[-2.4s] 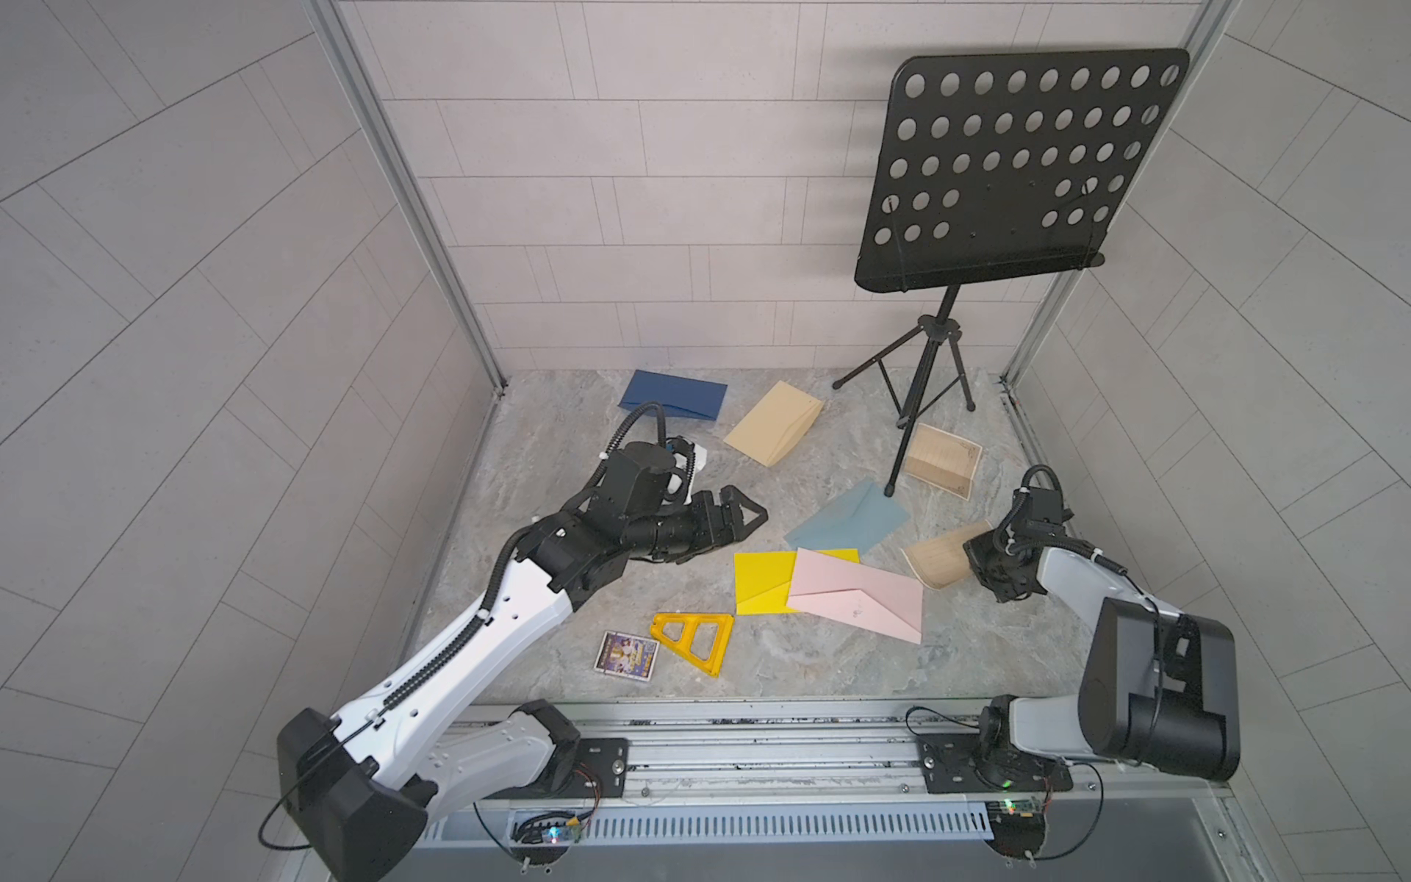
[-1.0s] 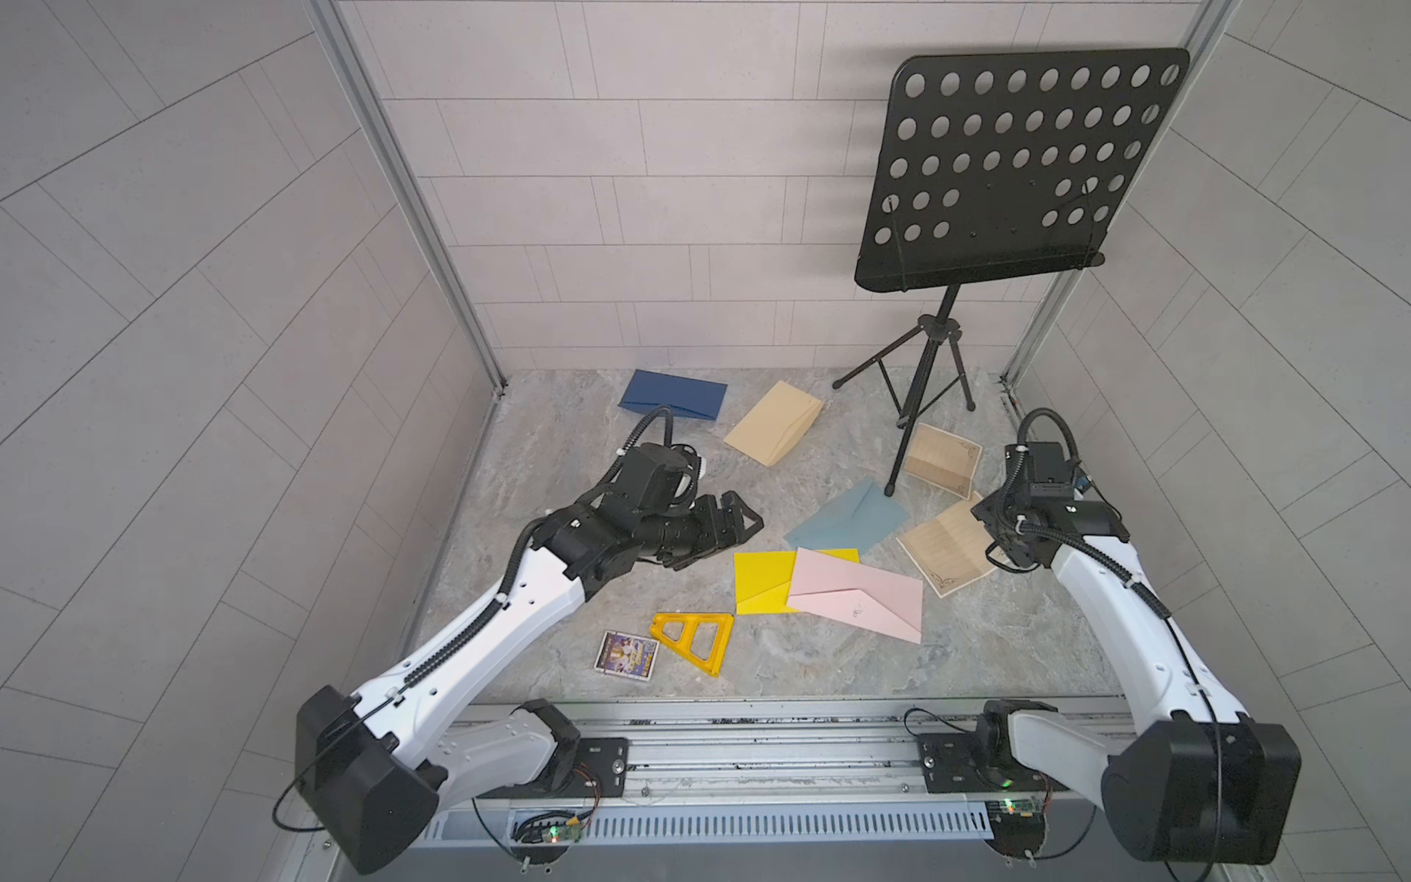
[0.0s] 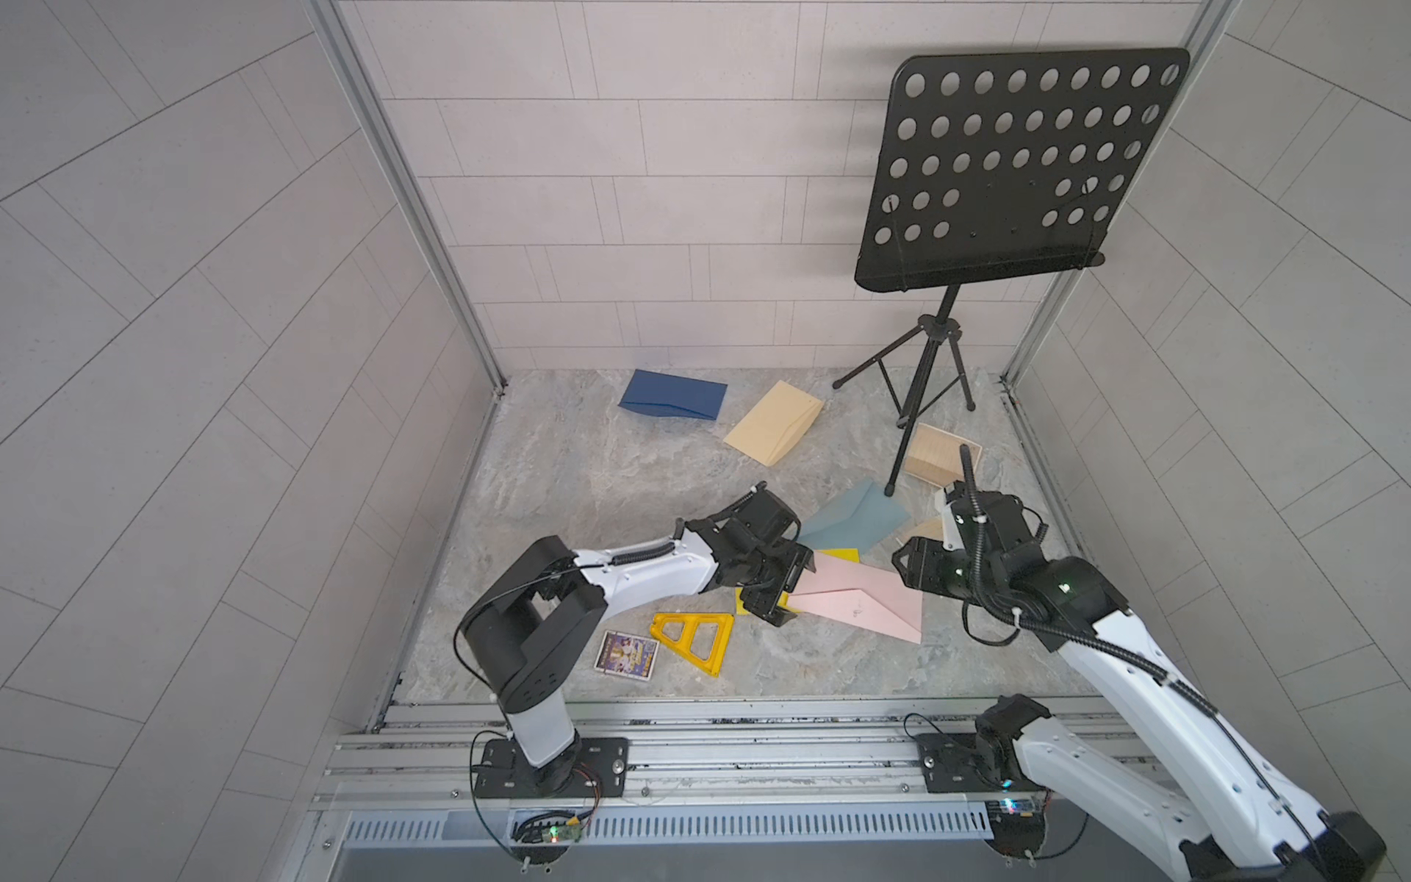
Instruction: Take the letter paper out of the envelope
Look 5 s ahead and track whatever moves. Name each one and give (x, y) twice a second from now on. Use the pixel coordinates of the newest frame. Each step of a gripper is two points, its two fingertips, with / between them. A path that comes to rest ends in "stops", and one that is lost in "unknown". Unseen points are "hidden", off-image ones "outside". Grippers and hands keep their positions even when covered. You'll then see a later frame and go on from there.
pink envelope: (855, 595) (855, 595) (857, 597) (863, 603) (855, 583) (848, 524) (839, 468) (825, 452) (815, 457) (809, 465) (807, 471)
left gripper: (811, 562)/(791, 615) (828, 571)/(809, 619) (829, 575)/(815, 613) (825, 584)/(819, 599) (811, 561)/(809, 568) (803, 502)/(802, 508) (795, 450)/(795, 455) (787, 436)/(787, 440) (782, 439)/(782, 444) stops
right gripper: (893, 553)/(902, 578) (912, 568)/(923, 593) (919, 574)/(930, 600) (917, 575)/(928, 600) (908, 564)/(919, 588) (886, 517)/(893, 531) (870, 488)/(874, 496) (840, 486)/(847, 497) (816, 484)/(825, 497) (810, 480)/(818, 493) (807, 481)/(814, 494)

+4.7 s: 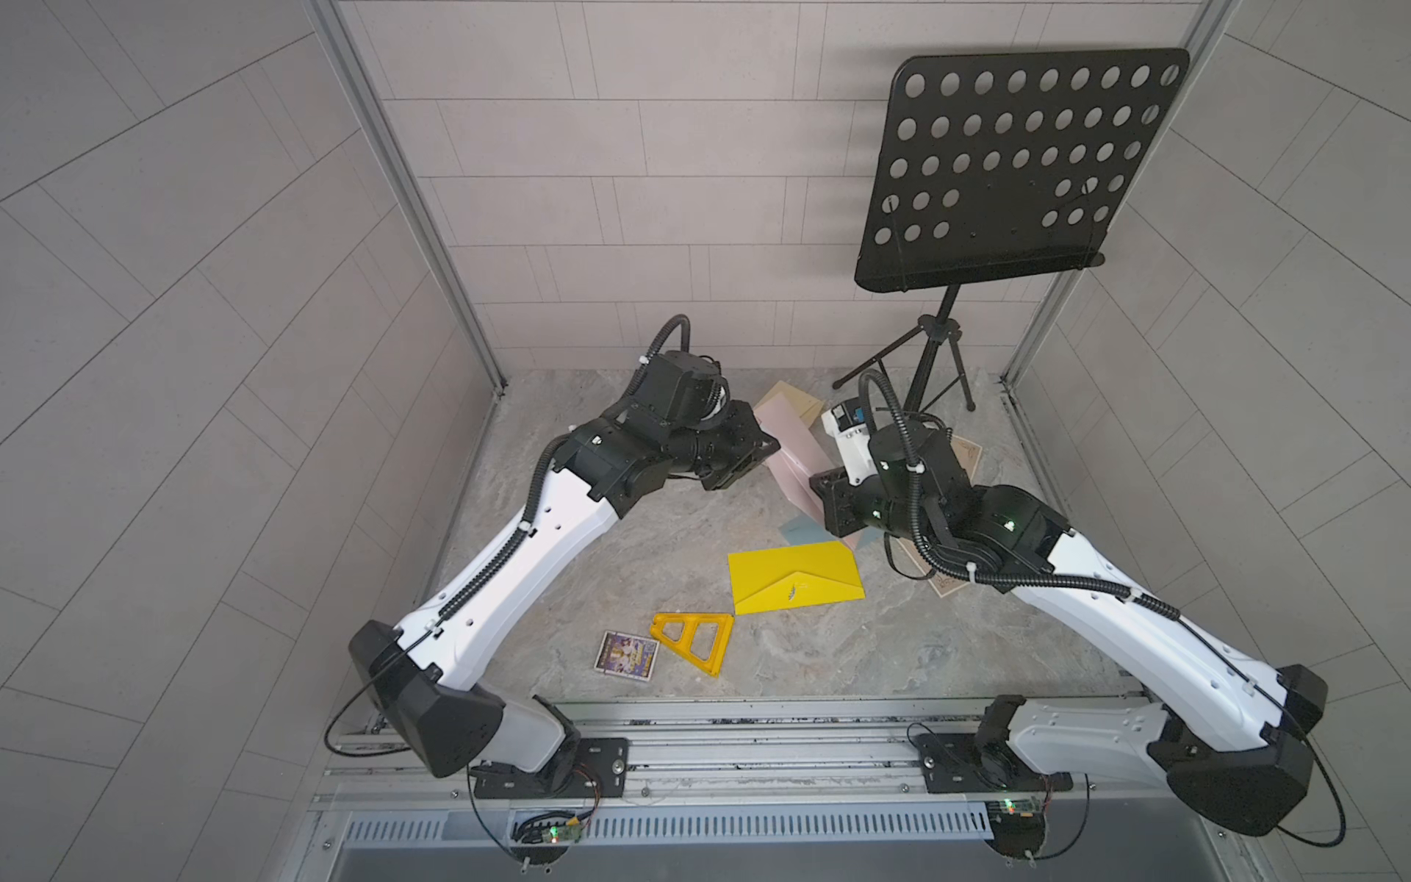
pink envelope: (807, 467) (807, 474) (807, 480) (804, 491) (792, 507) (727, 507) (688, 498) stops
white letter paper with blue border: hidden hidden hidden hidden hidden (780, 505) (789, 498) (840, 460) (835, 417) (833, 399) (829, 404)
left gripper: (778, 443)/(778, 448) (779, 446)/(779, 450) (780, 449)/(780, 453) (780, 450)/(780, 455) (777, 453)/(777, 458) (757, 456)/(757, 463) (710, 469)/(706, 478) (722, 485)/(711, 502) (762, 444)/(754, 460) (781, 419)/(774, 436) (791, 419)/(785, 434)
right gripper: (809, 478)/(816, 492) (805, 483)/(812, 495) (802, 488)/(808, 499) (800, 494)/(806, 503) (799, 508)/(804, 515) (792, 517)/(796, 523) (795, 513)/(797, 518) (842, 478)/(842, 482) (837, 431)/(837, 435) (833, 411)/(833, 415) (831, 417)/(831, 421)

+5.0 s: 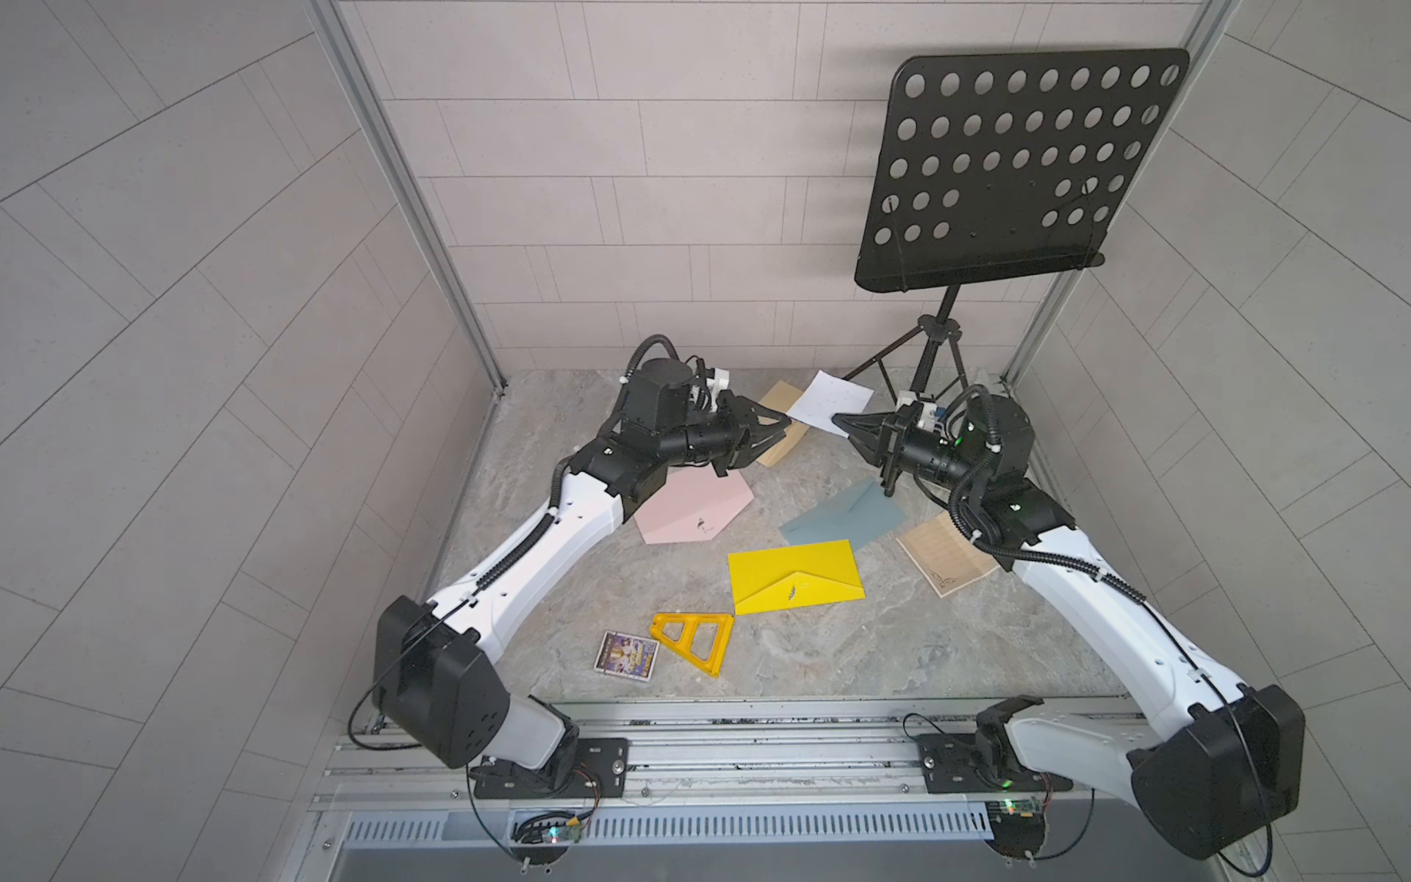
white letter paper with blue border: (829, 404) (829, 408) (829, 410) (827, 410) (824, 413) (822, 416) (819, 421) (813, 419) (808, 415) (800, 412) (751, 427)
left gripper: (791, 419)/(785, 434) (789, 421)/(783, 434) (791, 421)/(785, 434) (786, 425)/(781, 436) (783, 427)/(778, 438) (783, 426)/(778, 438) (786, 428)/(776, 445) (789, 432)/(778, 453) (789, 432)/(780, 452) (780, 430)/(776, 439) (746, 438)/(745, 445)
right gripper: (831, 417)/(831, 421) (831, 419)/(831, 423) (831, 421)/(831, 426) (829, 421)/(829, 426) (826, 424)/(826, 428) (824, 427)/(824, 431) (819, 432)/(819, 437) (813, 432)/(813, 437) (806, 427)/(806, 431) (800, 426)/(802, 432) (812, 407)/(827, 442)

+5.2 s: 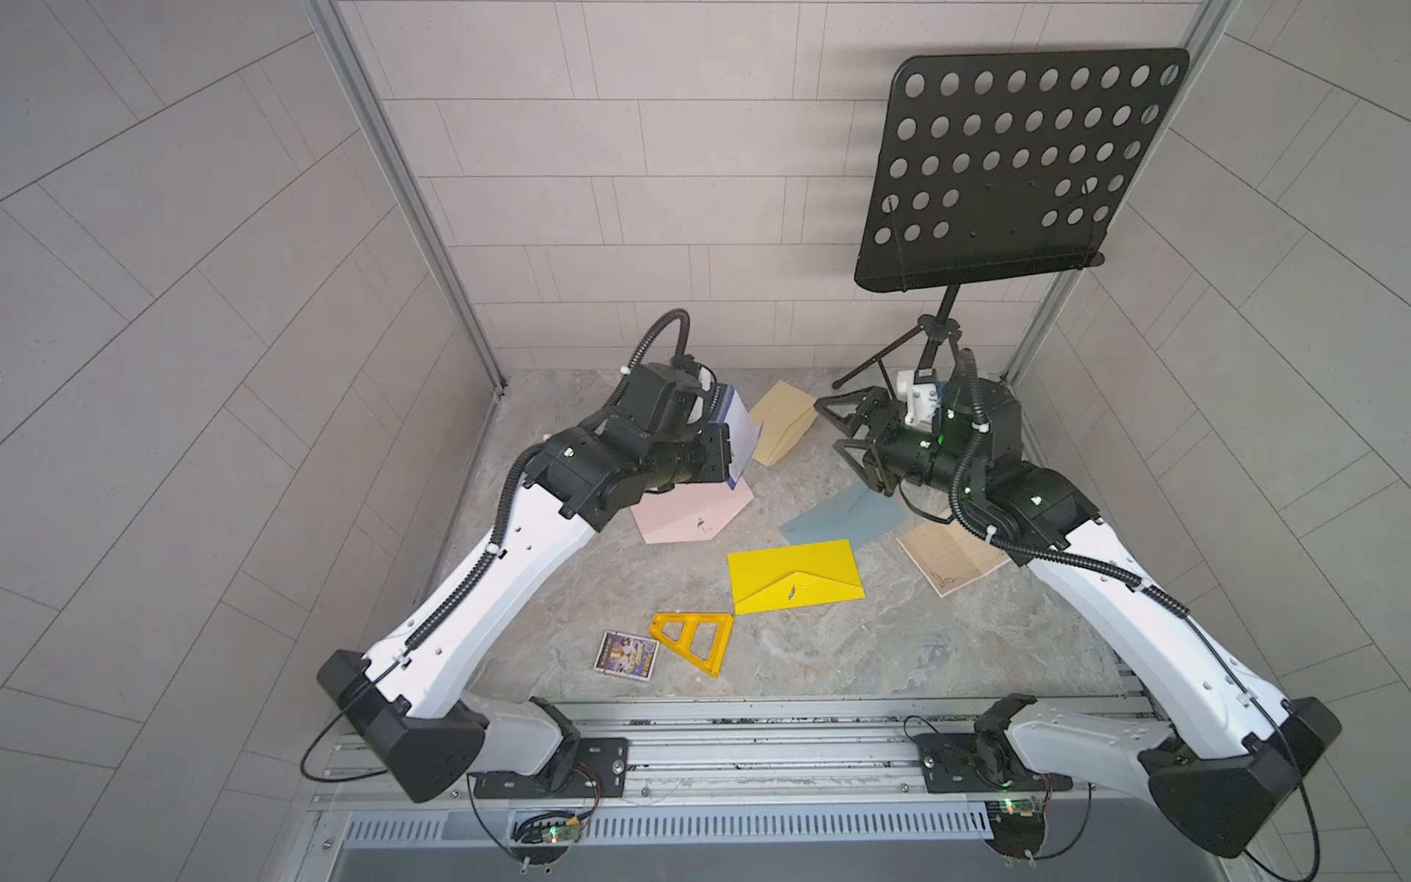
white letter paper with blue border: (734, 432) (743, 443) (755, 430) (766, 416) (773, 413) (779, 427) (806, 492) (734, 522) (647, 550) (584, 595) (576, 606)
left gripper: (734, 441)/(734, 448) (734, 445)/(734, 452) (732, 435)/(732, 441) (730, 424)/(730, 431) (725, 435)/(723, 444) (722, 430)/(713, 449) (718, 447)/(707, 466) (672, 474)/(662, 493) (625, 501)/(617, 523) (589, 527)/(584, 554) (584, 531)/(582, 558)
right gripper: (816, 401)/(836, 445) (756, 439)/(785, 478) (760, 438)/(777, 463) (764, 437)/(769, 447) (768, 424)/(768, 429) (785, 443)/(785, 448) (815, 505)/(817, 510) (747, 529)/(749, 533) (664, 554)/(667, 559) (604, 597)/(606, 603) (598, 612)/(602, 619)

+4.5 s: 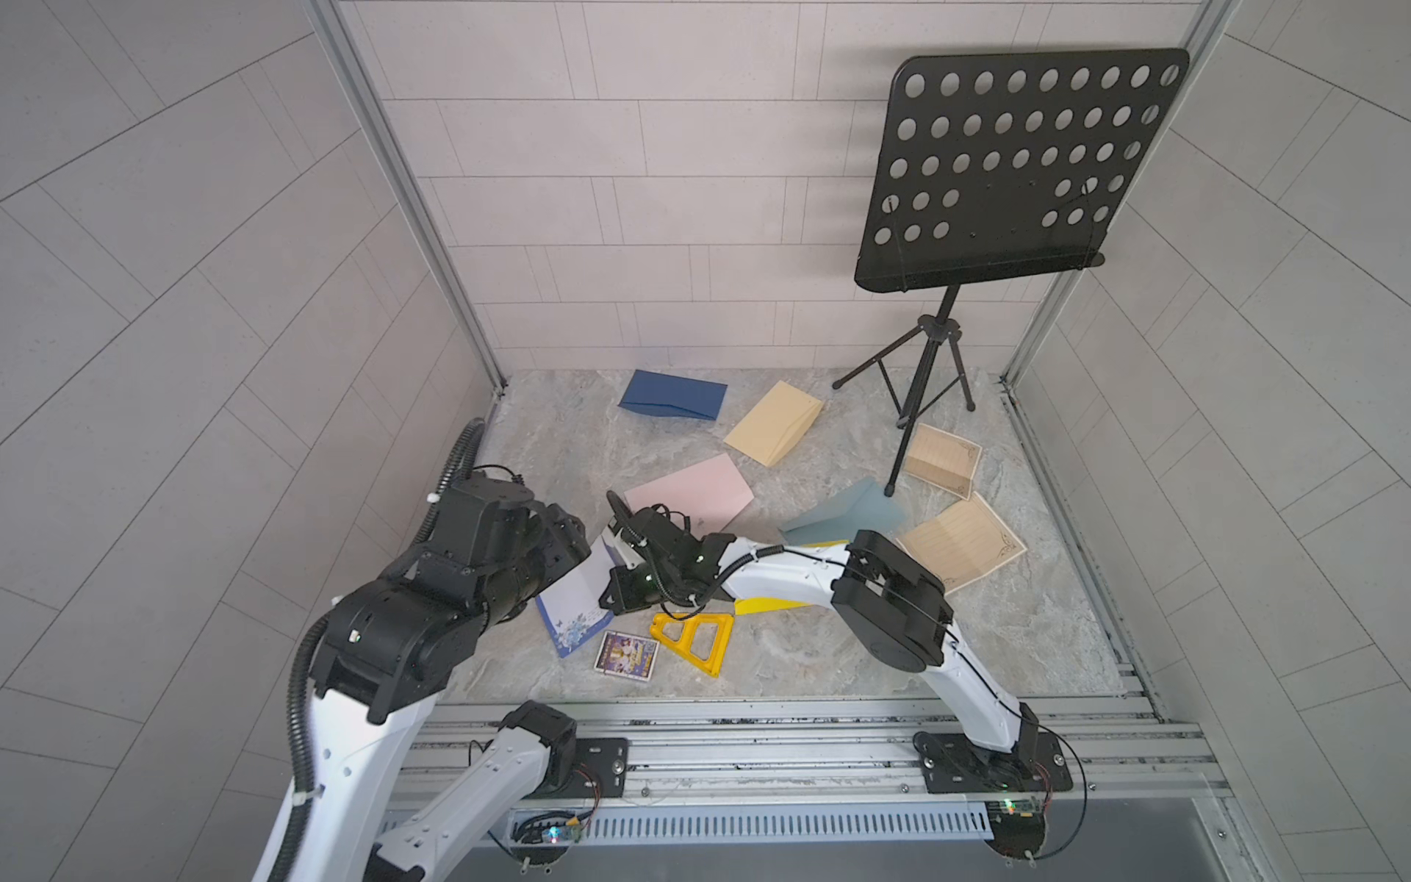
yellow envelope: (796, 578) (796, 578) (796, 578) (796, 578) (796, 578) (796, 578) (796, 578) (798, 581) (803, 578) (813, 552) (820, 547)
left gripper: (586, 529)/(582, 556) (584, 531)/(582, 558) (587, 531)/(585, 557) (634, 529)/(625, 551) (723, 537)/(709, 561) (784, 558)/(772, 592) (807, 571)/(789, 602) (808, 577)/(793, 601) (810, 576)/(798, 593) (816, 553)/(807, 563) (825, 549)/(816, 558)
right gripper: (600, 600)/(602, 606) (597, 613)/(602, 620) (595, 594)/(610, 606) (684, 534)/(705, 551) (802, 508)/(821, 532) (856, 529)/(880, 556) (878, 538)/(904, 569) (878, 537)/(904, 568) (878, 531)/(904, 564) (876, 510)/(900, 553) (861, 498)/(871, 544)

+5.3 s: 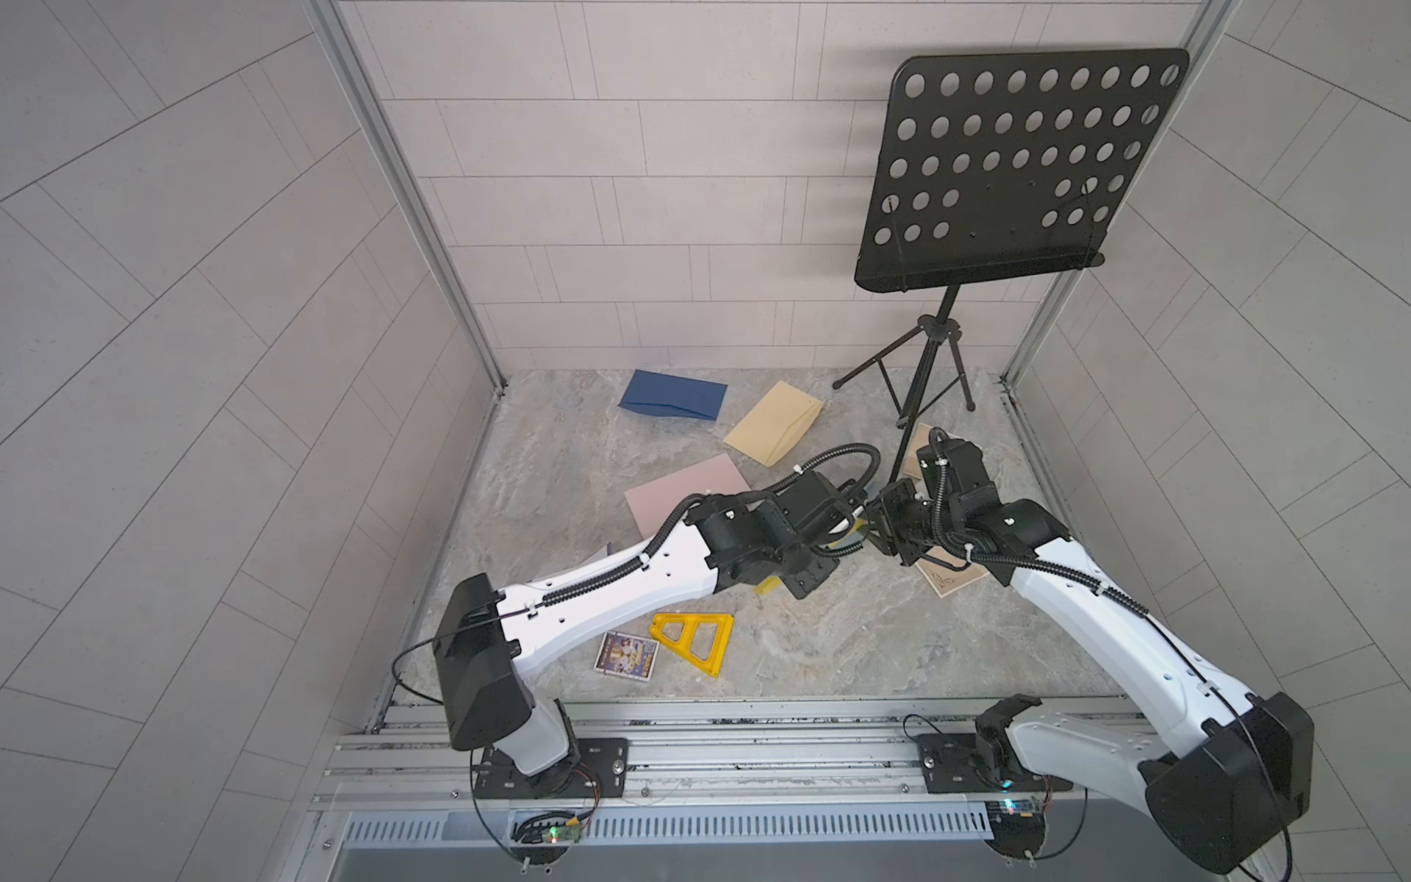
yellow envelope: (818, 549) (820, 547) (820, 540) (806, 503) (791, 467) (772, 469) (767, 486) (764, 472) (762, 455) (759, 430) (764, 421)
left gripper: (827, 549)/(818, 558) (825, 553)/(816, 562) (829, 547)/(820, 556) (799, 508)/(791, 532) (768, 470)/(761, 508) (741, 450)/(734, 474) (739, 439)/(733, 448) (748, 430)/(743, 435) (748, 418)/(744, 422) (743, 395)/(741, 399) (744, 386)/(742, 390)
right gripper: (858, 512)/(866, 540) (851, 516)/(862, 542) (862, 512)/(864, 531) (840, 474)/(841, 487) (818, 436)/(818, 443) (791, 431)/(791, 436) (781, 440)/(781, 444) (785, 427)/(785, 432) (784, 415)/(784, 419) stops

